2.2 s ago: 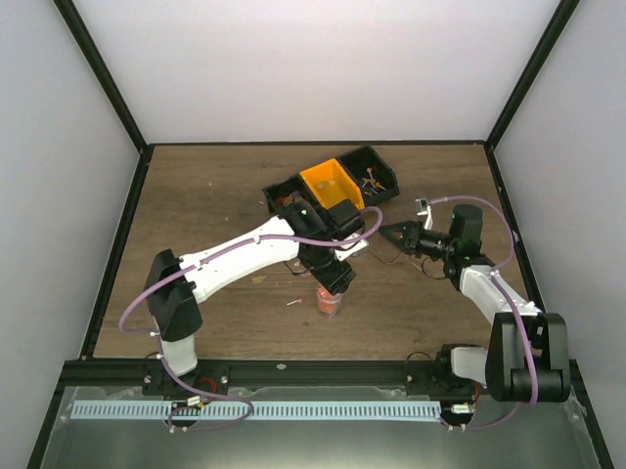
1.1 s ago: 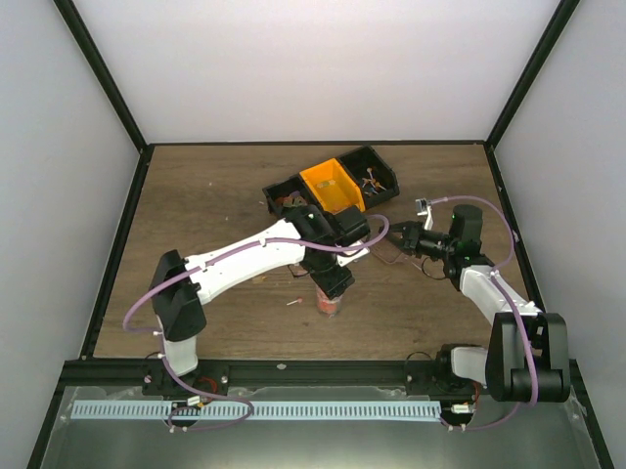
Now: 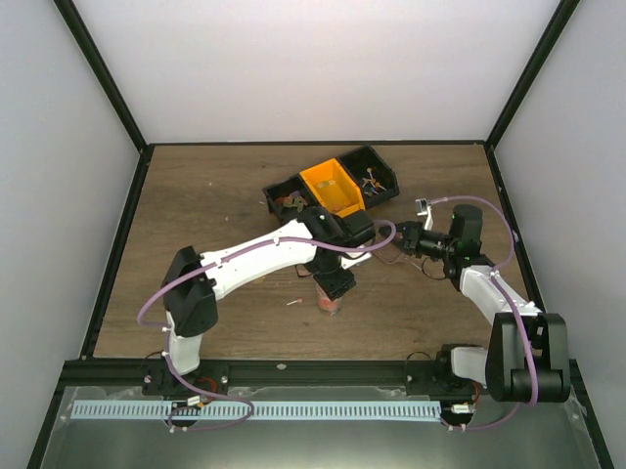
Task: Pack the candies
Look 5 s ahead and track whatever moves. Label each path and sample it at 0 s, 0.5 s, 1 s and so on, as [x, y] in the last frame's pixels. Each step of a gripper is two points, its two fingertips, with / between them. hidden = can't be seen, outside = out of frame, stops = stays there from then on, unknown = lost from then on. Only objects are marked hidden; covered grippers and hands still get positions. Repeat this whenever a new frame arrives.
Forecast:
robot's left gripper: [323, 274]/[339, 295] [323, 273]/[340, 295] [322, 271]/[340, 295] [320, 265]/[343, 296] [323, 252]/[348, 284] [294, 255]/[320, 284] [291, 277]/[311, 308] [305, 282]/[322, 313] [304, 278]/[322, 308] stops
robot's right gripper: [381, 229]/[382, 231] [381, 229]/[382, 231] [381, 229]/[382, 231] [381, 230]/[382, 231] [381, 230]/[382, 231] [380, 231]/[383, 235] [361, 230]/[365, 233] [325, 243]/[330, 244] [318, 262]/[323, 263] [321, 265]/[327, 266] [316, 270]/[321, 271]

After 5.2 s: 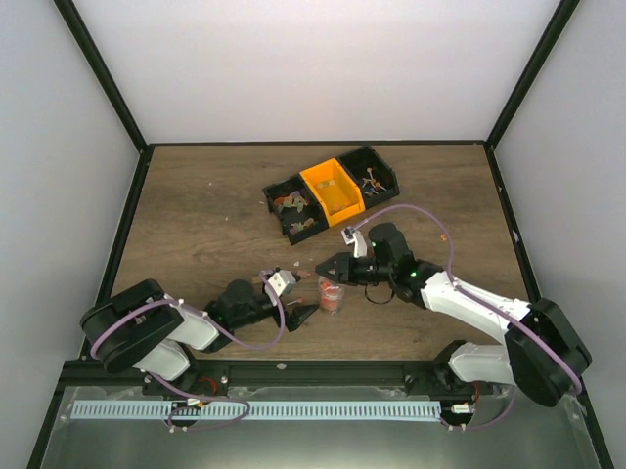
robot's left gripper: [302, 278]/[319, 306] [302, 280]/[320, 308] [305, 281]/[322, 309] [304, 285]/[322, 311] [303, 284]/[322, 310] [314, 280]/[332, 309] [322, 276]/[339, 305] [328, 277]/[341, 298] stops
robot's right gripper: [316, 270]/[322, 271] [313, 265]/[318, 266] [317, 279]/[322, 280] [312, 268]/[317, 269] [313, 270]/[318, 272] [314, 273]/[319, 274] [315, 273]/[320, 274] [318, 270]/[323, 272] [333, 256]/[339, 258] stops

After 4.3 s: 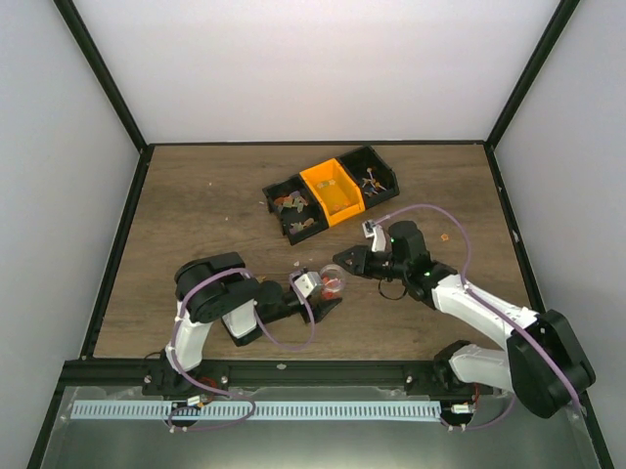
robot's right gripper: [334, 258]/[340, 259] [336, 258]/[339, 258] [336, 261]/[338, 261] [342, 264]/[342, 264] [350, 284]/[350, 284] [345, 258]/[350, 259] [338, 257]/[341, 257] [340, 259]/[340, 259] [345, 281]/[346, 281] [353, 255]/[356, 255] [342, 254]/[344, 254]

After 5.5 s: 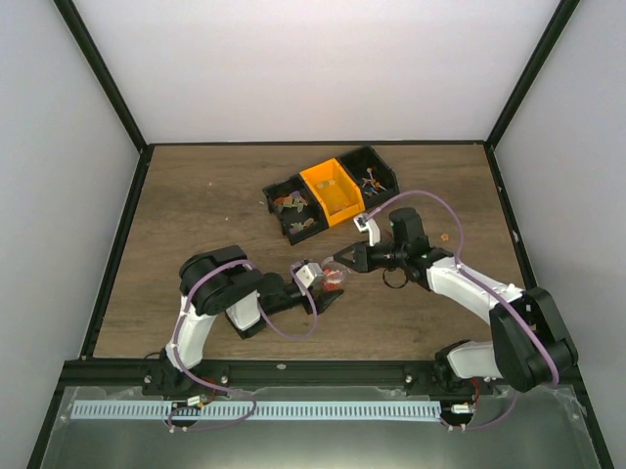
robot's right gripper: [334, 257]/[336, 257] [334, 250]/[338, 249] [334, 254]/[337, 253] [335, 256]/[337, 255] [337, 255]/[337, 255] [343, 260]/[343, 260] [343, 290]/[344, 290] [347, 244]/[350, 244] [338, 246]/[341, 245] stops

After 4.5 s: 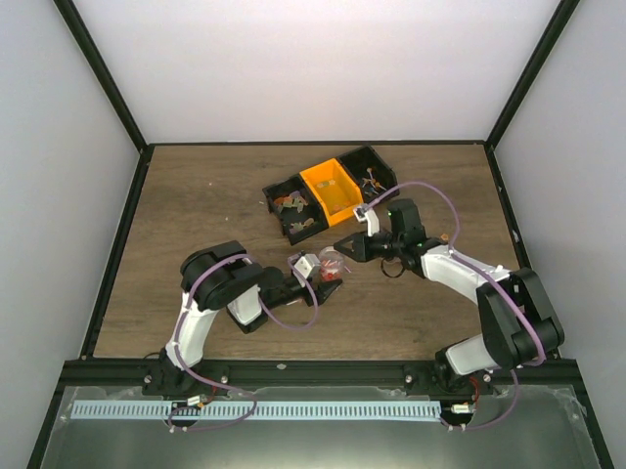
robot's right gripper: [334, 247]/[336, 246] [337, 248]/[338, 248] [342, 253]/[342, 253] [343, 288]/[343, 288] [345, 244]/[349, 243] [334, 243]/[336, 242] [332, 243]/[333, 243] [335, 246]/[336, 246] [341, 252]/[341, 252] [347, 258]/[347, 258] [347, 300]/[347, 300]

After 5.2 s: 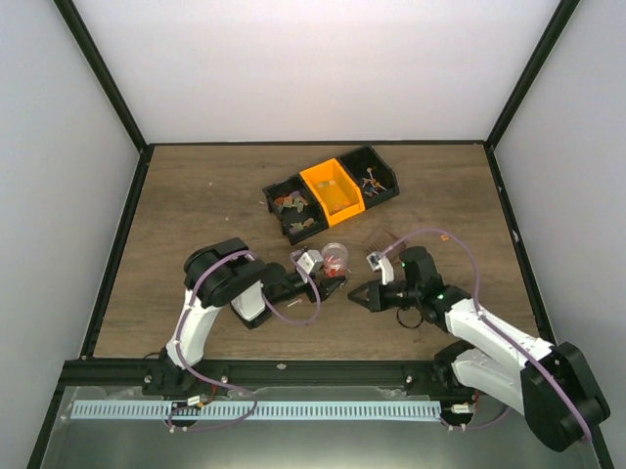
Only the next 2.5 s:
robot's left gripper: [330, 260]/[343, 277] [323, 262]/[340, 285] [314, 263]/[333, 289] [301, 231]/[327, 257] [214, 204]/[250, 207] [169, 208]/[207, 201]
robot's right gripper: [349, 295]/[349, 295] [359, 266]/[359, 266] [373, 244]/[376, 245] [415, 229]/[437, 231] [411, 219]/[447, 220] [411, 215]/[448, 216]

